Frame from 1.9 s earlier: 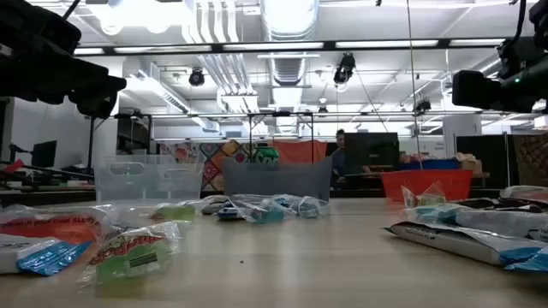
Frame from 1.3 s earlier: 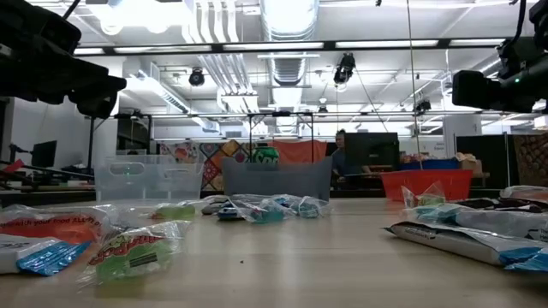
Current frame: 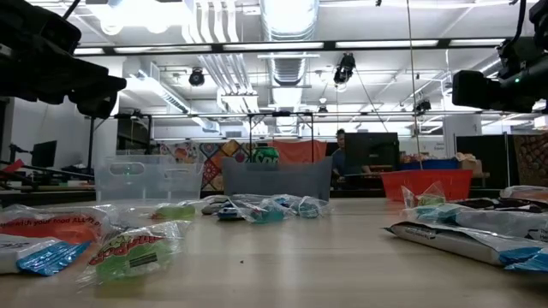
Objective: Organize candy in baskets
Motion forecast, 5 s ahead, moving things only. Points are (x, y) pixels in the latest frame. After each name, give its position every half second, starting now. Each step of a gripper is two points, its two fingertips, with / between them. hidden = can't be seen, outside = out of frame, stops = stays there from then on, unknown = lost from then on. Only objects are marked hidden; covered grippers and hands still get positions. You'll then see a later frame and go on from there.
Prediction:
robot's left gripper: (121, 85)/(106, 78) (121, 85)/(106, 78) (121, 85)/(106, 78) (121, 85)/(106, 78) (117, 43)/(100, 32) outside (165, 26)/(158, 9) (149, 108)/(144, 92) (184, 105)/(182, 91) (194, 61)/(183, 38) (203, 24)/outside
robot's right gripper: (468, 108)/(482, 107) (468, 108)/(482, 107) (468, 108)/(482, 107) (468, 108)/(482, 107) (468, 108)/(482, 107) (429, 94)/(437, 102) (390, 88)/(392, 99) (427, 152)/(432, 155) (431, 161)/(435, 162) (425, 160)/(429, 161) (422, 152)/(418, 154)

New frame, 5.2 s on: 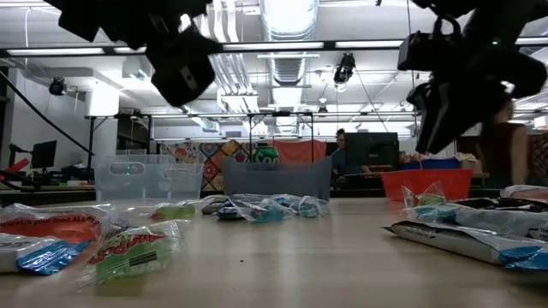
green candy in clear wrapper: (426, 198) (426, 198) (420, 199) (377, 127) (317, 36) (286, 65) (271, 110) (277, 145) (279, 164) (280, 173) hidden
robot's left gripper: (211, 52)/(197, 22) (222, 46)/(207, 16) (222, 45)/(208, 15) (223, 45)/(213, 23) (203, 29)/(203, 29) (193, 59)/(193, 59) (173, 74)/(173, 74) (168, 71)/(168, 71) stops
robot's right gripper: (435, 154)/(424, 154) (440, 193)/(427, 187) (438, 210)/(429, 205) (412, 178)/(412, 178) (316, 35)/(316, 35) (287, 79)/(287, 79) (270, 121)/(271, 121) (280, 149)/(280, 149) (291, 175)/(291, 175) (287, 177)/(287, 177) (282, 168)/(286, 165)

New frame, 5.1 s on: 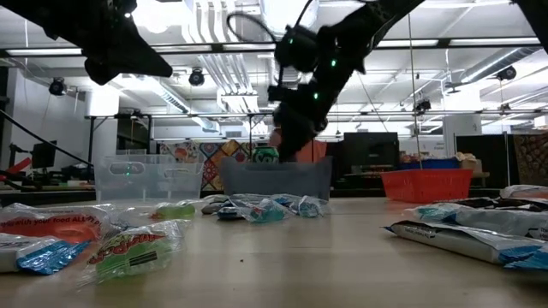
brown candy bar with white ends: hidden hidden hidden hidden hidden hidden (68, 141) (107, 112) (135, 110) (151, 138) (163, 177)
robot's left gripper: (169, 71)/(169, 71) (174, 76)/(173, 74) (70, 164)/(78, 155) (38, 182)/(46, 187) (31, 214)/(41, 221) (41, 216)/(42, 217) (79, 180)/(79, 180) (147, 95)/(147, 95) (153, 114)/(153, 114) (160, 135)/(161, 135) (161, 136)/(170, 140)
robot's right gripper: (280, 157)/(284, 155) (284, 80)/(287, 83) (317, 60)/(319, 65) (318, 67)/(320, 71) (318, 67)/(320, 71) (318, 67)/(320, 71) (318, 67)/(320, 71) (315, 64)/(317, 67) (315, 63)/(317, 67) (316, 65)/(318, 69) (321, 71)/(324, 76)

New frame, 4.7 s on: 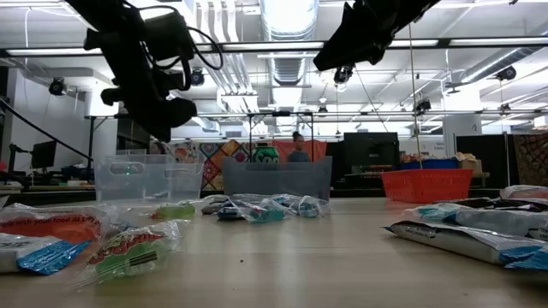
brown candy bar with white ends: (161, 149) (164, 196) stops
dark brown chocolate bar: (516, 204) (516, 204) (516, 204) (516, 204) (516, 204) (516, 204) (516, 204) (430, 158) (323, 100) (235, 107) (191, 119)
robot's left gripper: (161, 138)/(166, 140) (168, 130)/(175, 132) (206, 66)/(203, 62) (209, 57)/(207, 53) (209, 57)/(207, 53) (210, 57)/(208, 52) (211, 54)/(210, 49) (191, 18)/(190, 7) (176, 17)/(172, 4) outside outside
robot's right gripper: (316, 65)/(318, 69) (339, 88)/(343, 95) (423, 128)/(428, 134) (501, 137)/(509, 140) (519, 170)/(535, 168) (516, 206)/(534, 205) (509, 216)/(513, 216) (468, 174)/(470, 175) (301, 97)/(302, 99) (213, 103)/(215, 104) (174, 110)/(176, 111)

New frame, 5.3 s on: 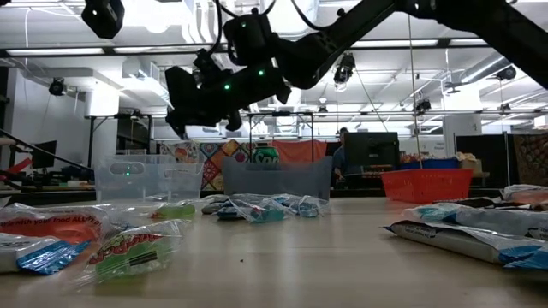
dark brown chocolate bar: (177, 127) (165, 160) (152, 193) stops
red candy in clear wrapper: hidden hidden hidden hidden hidden hidden hidden (60, 151) (169, 78) (247, 97) (257, 127)
robot's left gripper: outside outside outside (133, 20)/(127, 4) (58, 126)/(38, 113) (9, 190)/outside outside (44, 164)/(43, 164) (212, 29)/(212, 29) (250, 101)/(250, 101) (260, 134)/(261, 134)
robot's right gripper: (169, 118)/(171, 119) (150, 136)/(162, 139) (162, 137)/(175, 139) (212, 106)/(220, 109) (251, 65)/(255, 74) (255, 68)/(259, 76) (259, 71)/(263, 79) (291, 33)/(292, 43) (336, 10)/(331, 24) (357, 28)/(356, 41) (355, 31)/(356, 43)

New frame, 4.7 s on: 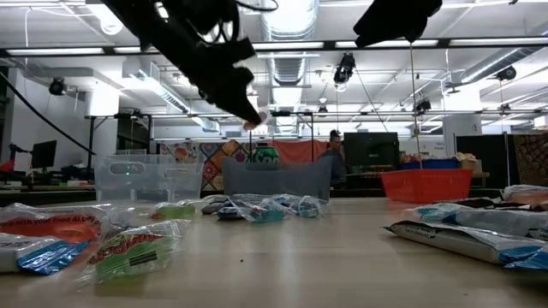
robot's left gripper: (257, 122)/(257, 122) (264, 134)/(264, 134) (263, 130)/(267, 132) (268, 114)/(274, 115) (275, 72)/(276, 68) (245, 50)/(241, 45) (227, 62)/(227, 62) (184, 46)/(184, 46) (176, 42)/(176, 42) (179, 49)/(179, 49) (171, 54)/(171, 54)
robot's right gripper: (356, 33)/(357, 45) (355, 31)/(356, 43) (355, 31)/(357, 44) (356, 33)/(359, 47) (391, 78)/(398, 87) (393, 95)/(400, 102) (379, 106)/(387, 112) (383, 109)/(393, 118) (391, 120)/(402, 126) (393, 121)/(404, 128) (396, 124)/(407, 129)

